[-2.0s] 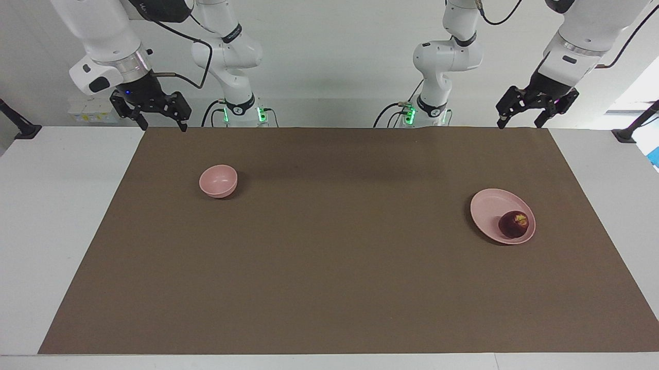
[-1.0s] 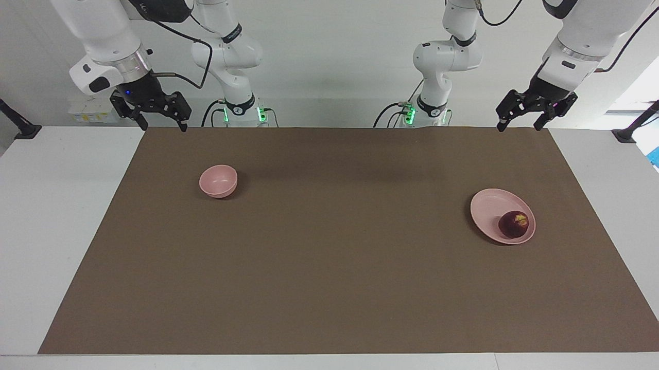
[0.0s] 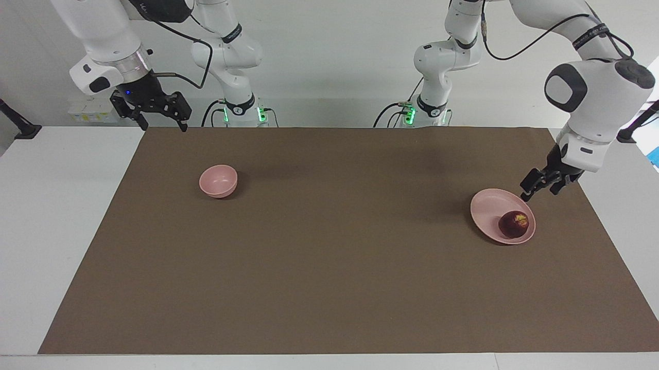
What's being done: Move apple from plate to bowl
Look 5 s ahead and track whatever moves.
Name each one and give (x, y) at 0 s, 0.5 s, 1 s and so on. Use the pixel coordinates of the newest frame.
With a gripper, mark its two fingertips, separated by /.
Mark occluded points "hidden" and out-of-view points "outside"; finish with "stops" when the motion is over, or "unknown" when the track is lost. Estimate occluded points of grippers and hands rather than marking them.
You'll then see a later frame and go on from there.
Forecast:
dark red apple: (514, 224) (514, 224) (514, 224) (515, 224) (510, 219) (499, 207) (482, 192) (462, 178) (414, 170) (383, 159) (371, 157)
robot's left gripper: (526, 198)/(554, 192) (511, 227)/(536, 220) (509, 227)/(533, 221) (502, 229)/(523, 225) (506, 227)/(525, 223) (491, 215)/(505, 213) (471, 193)/(481, 195) (455, 177)/(463, 181) (396, 167)/(407, 173) (366, 155)/(379, 161) (358, 155)/(371, 161)
robot's right gripper: (147, 127)/(183, 129) (147, 127)/(184, 129) (147, 128)/(184, 129) (147, 128)/(184, 130) (147, 128)/(184, 130) (155, 128)/(191, 128) (184, 134)/(216, 135) (245, 148)/(269, 157) (300, 155)/(313, 174) (334, 160)/(341, 184) (352, 153)/(359, 178)

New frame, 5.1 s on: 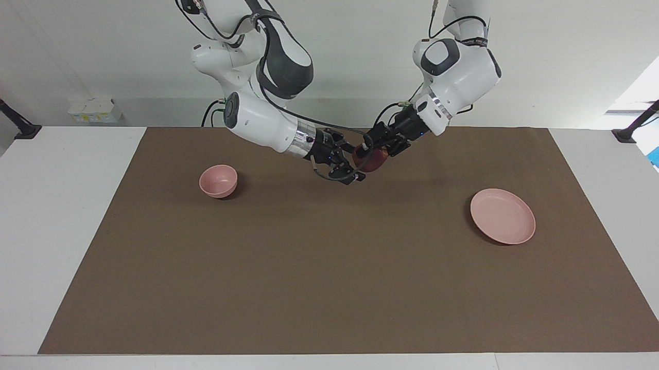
dark red apple: (370, 157) (368, 157) (366, 158) (352, 163) (312, 164) (273, 166) (232, 171) (217, 176) (219, 181) stops
robot's left gripper: (358, 155)/(371, 161) (356, 155)/(369, 161) (356, 155)/(369, 161) (367, 148)/(387, 153) (418, 138)/(442, 139) (449, 131)/(479, 127) (489, 115)/(525, 113) (516, 117)/(553, 117) (514, 118)/(552, 118) (511, 123)/(548, 123) (512, 123)/(548, 123)
robot's right gripper: (354, 152)/(362, 177) (362, 148)/(369, 170) (362, 148)/(369, 169) (348, 159)/(354, 178) (300, 159)/(310, 176) (261, 163)/(277, 177) (213, 166)/(231, 175) (209, 178)/(225, 186) (204, 177)/(225, 186) (177, 169)/(205, 176) (158, 156)/(193, 157)

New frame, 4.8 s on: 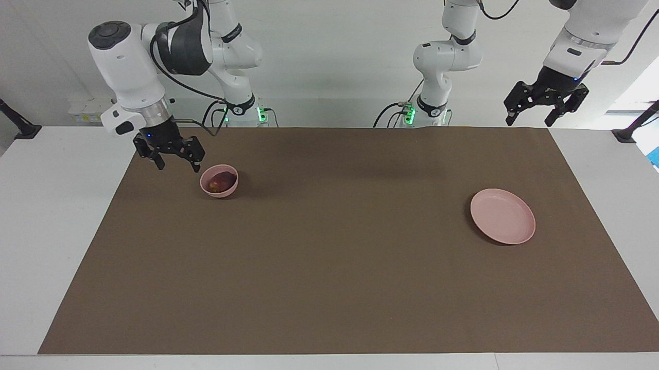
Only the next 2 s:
robot's right gripper: (163, 167)/(196, 169) (152, 136)/(188, 137) stops

